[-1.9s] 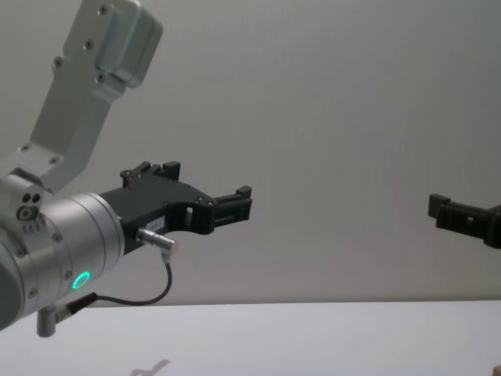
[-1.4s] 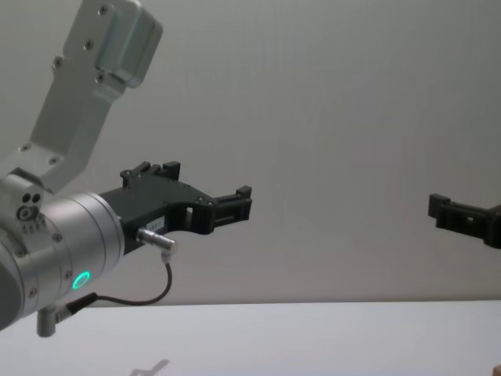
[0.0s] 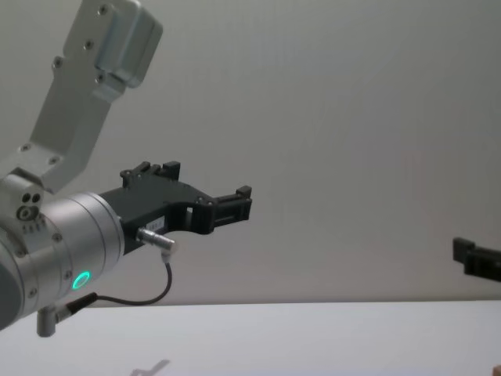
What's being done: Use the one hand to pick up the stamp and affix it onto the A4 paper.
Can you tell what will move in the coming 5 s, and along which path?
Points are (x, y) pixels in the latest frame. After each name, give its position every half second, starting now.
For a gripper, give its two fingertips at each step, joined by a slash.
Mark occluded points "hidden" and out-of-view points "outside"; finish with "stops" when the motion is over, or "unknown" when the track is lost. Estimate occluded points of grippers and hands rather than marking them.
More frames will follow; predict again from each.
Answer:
wooden block stamp: (499, 373) (499, 373) (499, 373) (499, 373) (499, 373) (499, 373) (499, 373) (499, 374) (499, 374) (497, 369) (482, 344)
right gripper: (460, 249)/(499, 235) (483, 290)/(499, 275) (494, 333)/(499, 316) outside outside outside outside outside outside outside (477, 349)/(499, 342)

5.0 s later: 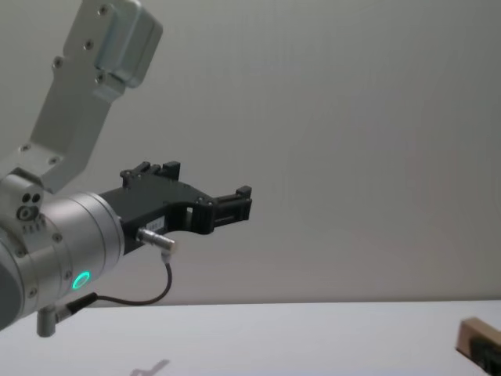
wooden block stamp: (482, 344) (427, 326) (371, 367) hidden hidden hidden (344, 342) (388, 346) (443, 351) (487, 355) hidden
right gripper: (477, 349)/(499, 342) (421, 331)/(443, 326) (366, 374)/(389, 369) outside outside outside (338, 349)/(362, 342) (384, 353)/(405, 347) (441, 359)/(458, 353) (487, 363)/(499, 357) outside

